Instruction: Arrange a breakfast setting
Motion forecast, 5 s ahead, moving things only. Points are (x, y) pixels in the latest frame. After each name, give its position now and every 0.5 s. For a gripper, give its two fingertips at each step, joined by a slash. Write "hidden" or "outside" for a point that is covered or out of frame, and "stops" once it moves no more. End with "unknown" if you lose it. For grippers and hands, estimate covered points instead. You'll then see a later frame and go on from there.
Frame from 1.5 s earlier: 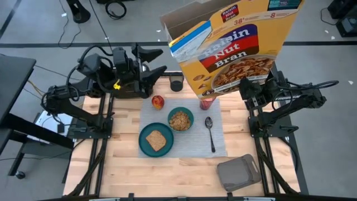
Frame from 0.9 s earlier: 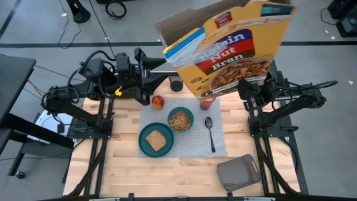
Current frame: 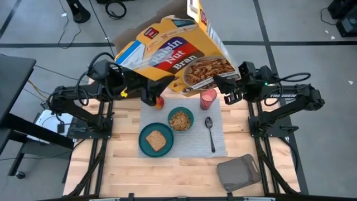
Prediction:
yellow cereal box: (181, 51) (166, 71) (152, 90) (137, 151) (119, 172) (109, 177) (109, 172) (112, 169) (114, 168) (118, 169) (119, 169)
robot's left gripper: (172, 56)/(174, 75) (167, 61)/(168, 67) (148, 90)/(147, 97) (131, 147)/(127, 152) (110, 170)/(107, 172) (106, 172)/(104, 174) (110, 165)/(108, 167) (113, 162)/(111, 164) (113, 162)/(110, 164) (118, 158)/(109, 165) (109, 150)/(98, 158)
robot's right gripper: (213, 74)/(211, 64) (214, 76)/(211, 60) (243, 71)/(241, 51) (222, 79)/(222, 61) (210, 82)/(215, 66) (211, 76)/(219, 64) (212, 71)/(222, 62) stops

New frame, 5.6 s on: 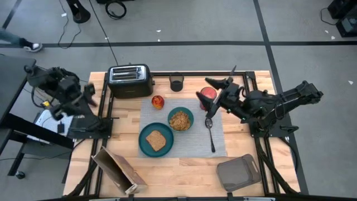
robot's left gripper: (97, 111)/(87, 118) (115, 108)/(113, 112) (128, 104)/(128, 104) (135, 109)/(135, 109) (133, 107)/(133, 108) (134, 117)/(134, 118) (138, 118)/(137, 120) stops
robot's right gripper: (197, 90)/(206, 77) (197, 103)/(199, 92) (225, 100)/(225, 99) (236, 100)/(236, 98) (226, 105)/(226, 103) (227, 107)/(227, 105) (224, 112)/(224, 110) (223, 118)/(223, 117) (221, 112)/(221, 110) stops

